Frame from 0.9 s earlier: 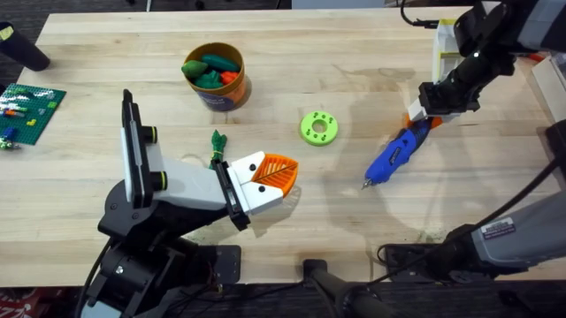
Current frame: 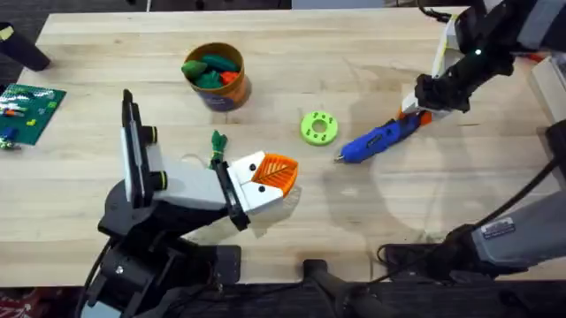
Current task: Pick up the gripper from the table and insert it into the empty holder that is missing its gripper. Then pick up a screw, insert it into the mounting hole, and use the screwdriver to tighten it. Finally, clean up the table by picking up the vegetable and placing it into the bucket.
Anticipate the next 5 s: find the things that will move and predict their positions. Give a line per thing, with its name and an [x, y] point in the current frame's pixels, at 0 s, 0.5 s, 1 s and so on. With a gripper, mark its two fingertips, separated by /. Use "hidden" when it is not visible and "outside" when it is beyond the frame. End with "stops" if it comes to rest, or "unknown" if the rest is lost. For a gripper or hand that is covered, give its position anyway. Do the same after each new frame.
blue electric screwdriver: [381, 140] [385, 140] [385, 139] [385, 139] [384, 139] [383, 139] [384, 142] [402, 101] [374, 53] [336, 47] [297, 52]
robot's right gripper: [409, 120]/[409, 120] [398, 118]/[432, 124] [398, 117]/[431, 143] [391, 108]/[414, 140] [386, 118]/[406, 150] [393, 126]/[404, 146] [400, 137]/[400, 137] [426, 83]/[426, 83] [394, 1]/[394, 1] outside outside

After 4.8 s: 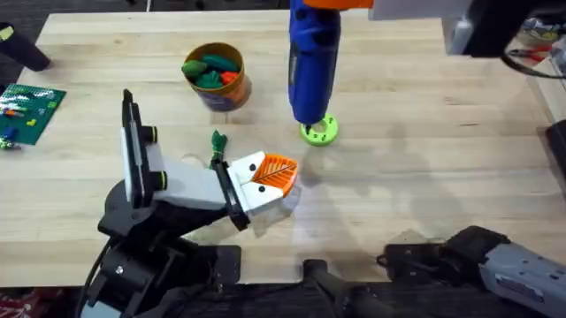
blue electric screwdriver: [314, 49] [272, 56] [237, 63] [231, 70] [224, 78] [221, 80] [221, 80] [221, 81] [220, 82] stops
robot's right gripper: outside outside [222, 29]/[222, 29] [220, 59]/[220, 58] [219, 67]/[219, 66] [217, 71]/[217, 71] [217, 71]/[217, 71] [217, 71]/[217, 71] [217, 71]/[217, 71] [215, 74]/[215, 74] [215, 76]/[215, 76]

